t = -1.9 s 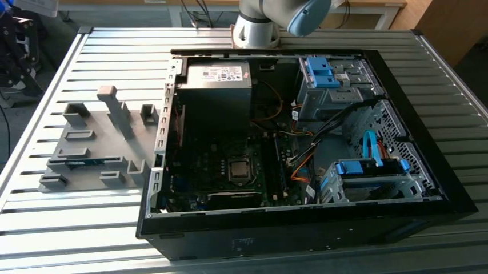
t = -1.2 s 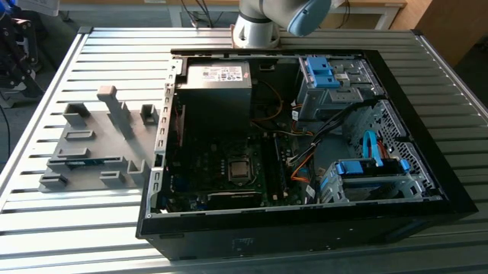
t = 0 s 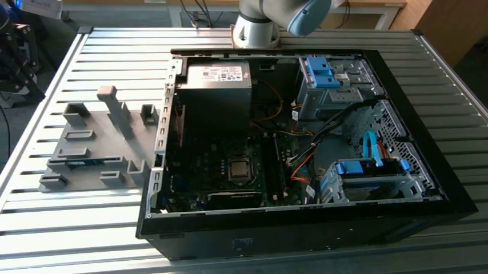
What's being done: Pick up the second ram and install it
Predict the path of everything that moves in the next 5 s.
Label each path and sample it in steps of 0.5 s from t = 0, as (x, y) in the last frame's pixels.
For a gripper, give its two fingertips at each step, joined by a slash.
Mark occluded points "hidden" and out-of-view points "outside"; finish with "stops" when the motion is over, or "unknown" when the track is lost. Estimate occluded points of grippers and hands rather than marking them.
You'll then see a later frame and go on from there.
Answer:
gripper: (38, 99)/(38, 100) (39, 101)/(39, 102) (40, 104)/(40, 104) (42, 104)/(41, 107) (44, 106)/(42, 110) (47, 107)/(44, 114) (49, 109)/(45, 116) (51, 109)/(46, 119) (52, 111)/(47, 121) (54, 113)/(49, 123) (55, 117)/(51, 127)

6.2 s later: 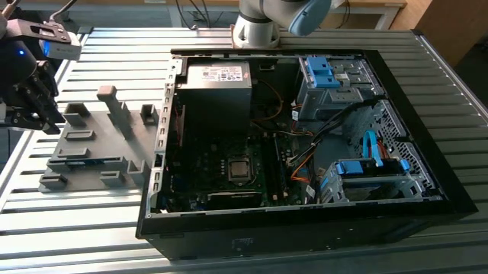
gripper: (59, 123)/(55, 133) (61, 124)/(56, 134) (62, 126)/(58, 136) (63, 128)/(59, 139) (65, 131)/(61, 141) (67, 134)/(63, 144) (69, 137)/(65, 147) (70, 138)/(66, 148) (70, 138)/(66, 148) (71, 141)/(67, 151) (72, 144)/(69, 154)

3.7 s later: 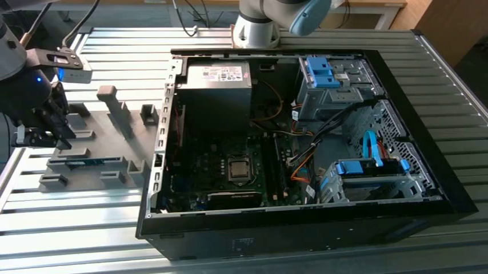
gripper: (70, 138)/(66, 148) (70, 139)/(67, 149) (71, 142)/(68, 152) (72, 145)/(69, 155) (73, 146)/(70, 156) (75, 148)/(71, 158) (76, 149)/(73, 159) (77, 151)/(74, 160) (78, 152)/(75, 161) stops

